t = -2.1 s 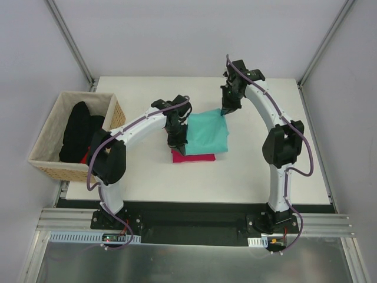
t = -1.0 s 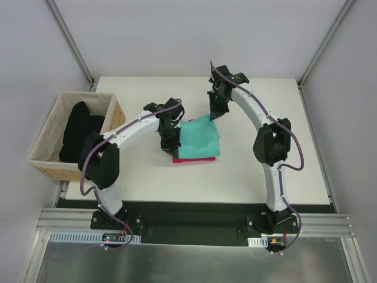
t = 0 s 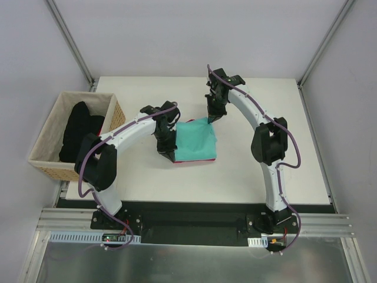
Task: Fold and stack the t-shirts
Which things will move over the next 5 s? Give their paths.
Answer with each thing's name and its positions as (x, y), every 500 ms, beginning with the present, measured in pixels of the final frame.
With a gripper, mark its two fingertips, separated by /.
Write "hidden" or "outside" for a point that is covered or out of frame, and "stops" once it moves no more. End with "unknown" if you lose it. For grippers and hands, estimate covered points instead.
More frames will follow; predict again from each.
robot's left gripper: (174, 160)/(174, 160) (174, 162)/(174, 162) (172, 164)/(175, 163) (172, 161)/(177, 160) (174, 154)/(179, 153) (174, 143)/(179, 142) (173, 129)/(178, 128) (170, 130)/(176, 128) (167, 131)/(172, 129) (167, 128)/(167, 128) (150, 125)/(150, 125)
robot's right gripper: (210, 123)/(210, 123) (210, 124)/(210, 124) (210, 126)/(210, 126) (209, 124)/(216, 124) (219, 115)/(219, 115) (206, 125)/(206, 125) (191, 134)/(191, 134) (192, 145)/(192, 145) (189, 131)/(190, 131) (182, 138)/(182, 138) (174, 135)/(174, 135)

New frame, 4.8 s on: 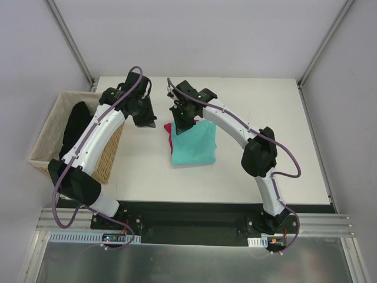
folded teal t-shirt: (194, 143) (194, 143) (194, 143) (194, 143) (195, 142) (202, 140) (210, 139) (220, 139) (230, 140) (239, 141) (244, 142)
folded red t-shirt: (192, 141) (192, 141) (192, 141) (192, 141) (193, 141) (199, 139) (208, 139) (218, 139) (227, 140) (237, 140) (241, 141)
robot's left gripper: (155, 125)/(155, 125) (146, 125)/(146, 125) (141, 129)/(141, 129) (139, 133)/(139, 133) (139, 133)/(139, 133) (140, 132)/(140, 132) (143, 131)/(143, 131) (145, 128)/(145, 128) (147, 127)/(147, 127) (149, 126)/(150, 126) (150, 126)/(150, 126)
robot's right gripper: (177, 134)/(177, 134) (167, 144)/(167, 144) (164, 153)/(164, 153) (164, 157)/(164, 157) (167, 155)/(167, 155) (175, 148)/(175, 148) (185, 146)/(185, 146) (196, 145)/(196, 145) (206, 145)/(206, 145) (216, 144)/(216, 144) (220, 145)/(220, 145)

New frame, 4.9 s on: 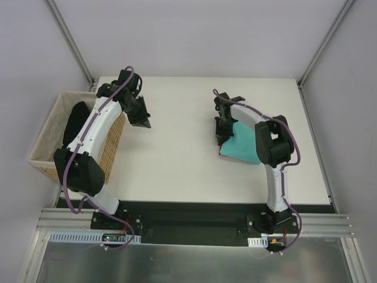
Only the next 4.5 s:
folded teal t-shirt: (243, 141) (247, 142) (267, 139) (280, 139) (289, 139) (294, 139) stops
folded red t-shirt: (241, 141) (244, 141) (263, 138) (275, 138) (283, 138) (288, 138) stops
robot's left gripper: (150, 126)/(150, 126) (150, 126)/(150, 126) (151, 126)/(151, 126) (151, 126)/(151, 126) (151, 127)/(151, 127) (153, 124)/(153, 124) (153, 124)/(153, 124) (153, 124)/(153, 124) (150, 126)/(152, 125) (139, 125)/(155, 119)
robot's right gripper: (220, 145)/(220, 145) (224, 145)/(224, 145) (245, 145)/(245, 145) (258, 145)/(258, 145) (265, 143)/(265, 143) (273, 144)/(273, 144) (271, 144)/(271, 144) (258, 133)/(265, 134) (238, 109)/(248, 110) (216, 105)/(231, 105)

